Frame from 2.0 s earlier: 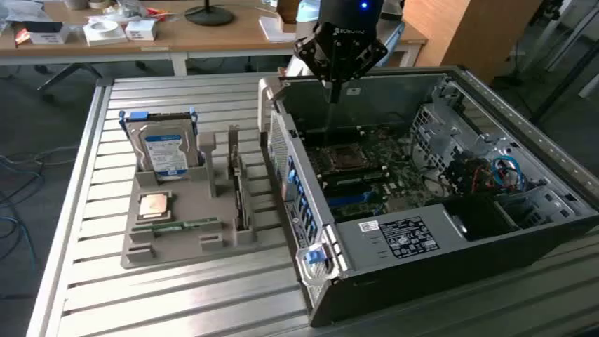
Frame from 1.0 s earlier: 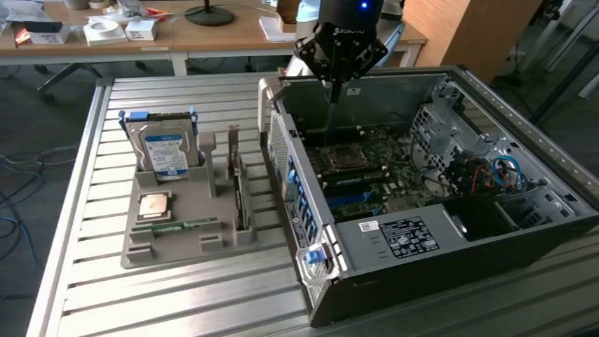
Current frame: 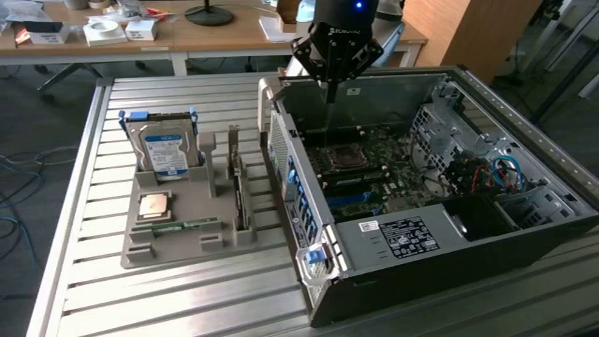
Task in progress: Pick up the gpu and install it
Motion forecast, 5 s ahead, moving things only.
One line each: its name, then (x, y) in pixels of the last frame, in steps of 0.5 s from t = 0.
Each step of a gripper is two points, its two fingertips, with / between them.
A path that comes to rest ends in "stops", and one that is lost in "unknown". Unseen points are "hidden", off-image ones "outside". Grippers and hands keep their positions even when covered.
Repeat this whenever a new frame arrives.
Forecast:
gripper: (327, 100)/(327, 100) (323, 101)/(322, 101) (318, 101)/(318, 101) (313, 102)/(312, 102) (307, 102)/(307, 102) (302, 103)/(301, 103) (296, 103)/(295, 103) (290, 104)/(290, 104) (283, 105)/(283, 105) (274, 106)/(274, 106) (266, 107)/(266, 107)

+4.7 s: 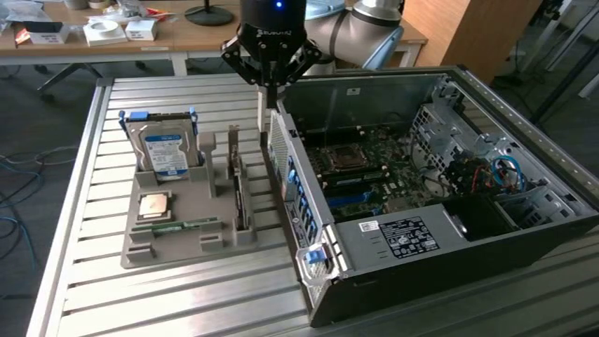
gripper: (271, 106)/(270, 106) (264, 107)/(263, 107) (258, 108)/(257, 108) (251, 108)/(251, 108) (243, 109)/(243, 110) (235, 110)/(235, 110) (229, 111)/(228, 111) stops

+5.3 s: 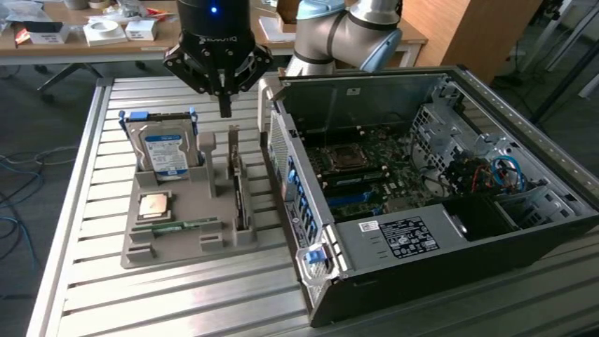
gripper: (226, 116)/(226, 116) (227, 119)/(227, 119) (228, 123)/(227, 123) (228, 126)/(228, 126) (229, 129)/(229, 129) (229, 129)/(229, 129) (229, 129)/(229, 129) (231, 129)/(227, 129) (238, 128)/(220, 130) stops

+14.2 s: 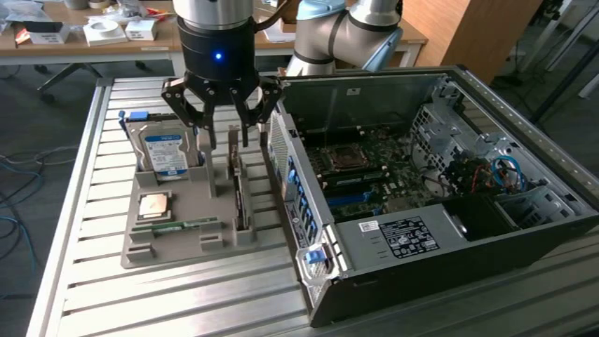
gripper: (245, 145)/(216, 147) (245, 147)/(216, 149) (245, 149)/(217, 150) (245, 150)/(217, 152) (245, 152)/(217, 154) (245, 153)/(217, 155) stops

